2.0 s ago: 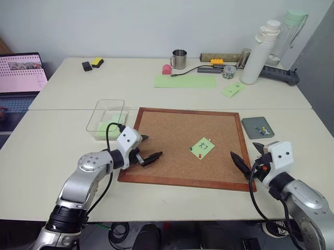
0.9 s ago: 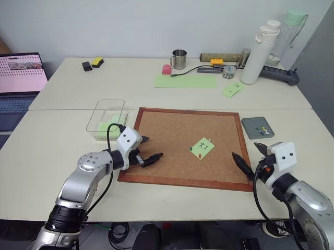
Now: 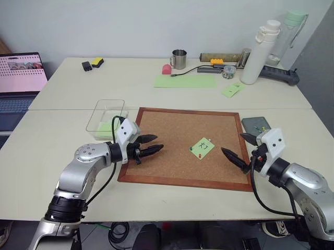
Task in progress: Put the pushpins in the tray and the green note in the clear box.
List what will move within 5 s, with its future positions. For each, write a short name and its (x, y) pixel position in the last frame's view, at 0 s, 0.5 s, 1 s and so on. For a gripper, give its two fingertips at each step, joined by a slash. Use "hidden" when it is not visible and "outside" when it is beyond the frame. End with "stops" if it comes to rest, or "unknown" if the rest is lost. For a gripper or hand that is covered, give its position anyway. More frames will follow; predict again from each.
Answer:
white pushpin: (210, 140) (210, 140) (210, 140) (210, 140) (210, 140) hidden hidden hidden hidden (259, 123) (259, 123)
left gripper: (158, 136)/(164, 146) (169, 141)/(170, 143) (171, 150)/(173, 152) (171, 152)/(172, 153) (171, 152)/(172, 153) (171, 152)/(172, 153) (172, 152)/(173, 153) (170, 153)/(171, 155) stops
right gripper: (221, 148)/(240, 134) (209, 147)/(225, 134) (202, 144)/(218, 132) (201, 142)/(212, 134) (203, 137)/(207, 133) (205, 127)/(206, 126) (252, 113)/(253, 111) (250, 120)/(252, 119) (252, 118)/(254, 117) (205, 147)/(210, 137) (187, 158)/(192, 148)

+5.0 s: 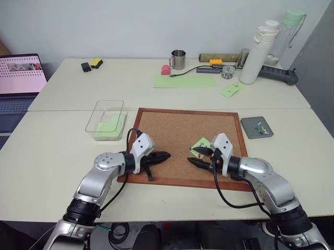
red pushpin: (199, 156) (199, 156) hidden hidden hidden hidden hidden hidden hidden hidden (257, 129)
right gripper: (187, 158)/(192, 148) (190, 157)/(194, 151) (193, 154)/(194, 152) (193, 144)/(195, 142) (229, 121)/(231, 120) (254, 118)/(256, 117) (248, 121)/(262, 116) (249, 123)/(268, 116) (229, 134)/(245, 124) (204, 146)/(217, 133) (183, 153)/(193, 140)

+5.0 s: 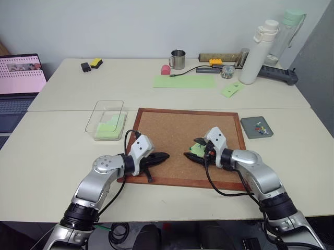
green note: (201, 148) (201, 148) (205, 136) (207, 135) (202, 140) (192, 144) (192, 142) (194, 136) (204, 129) (214, 138) (214, 138)
left gripper: (169, 154)/(170, 156) (168, 155)/(169, 156) (168, 155)/(169, 156) (174, 142)/(179, 145) (183, 135)/(191, 139) (192, 138)/(197, 143) (194, 139)/(196, 141) (196, 133)/(197, 135) (205, 127)/(206, 128) (213, 139)/(214, 141) (213, 139)/(214, 141)
right gripper: (183, 153)/(193, 140) (185, 149)/(188, 145) (187, 135)/(188, 133) (190, 144)/(190, 142) (186, 156)/(186, 153) (178, 163)/(178, 161) (182, 158)/(182, 155) (206, 130)/(207, 128) (244, 107)/(246, 105) (249, 119)/(251, 118) (249, 118)/(256, 117)

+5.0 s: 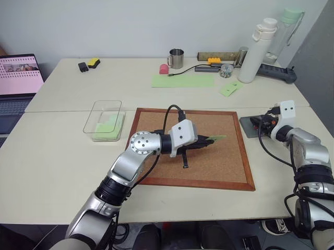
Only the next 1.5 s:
green note: (214, 138) (145, 90) (114, 106) (113, 115)
left gripper: (213, 139)/(214, 141) (145, 89)/(147, 90) (113, 103)/(115, 104) (111, 100)/(127, 108)
right gripper: (249, 118)/(256, 117) (221, 113)/(229, 103) (203, 119)/(210, 107) (211, 125)/(218, 114)

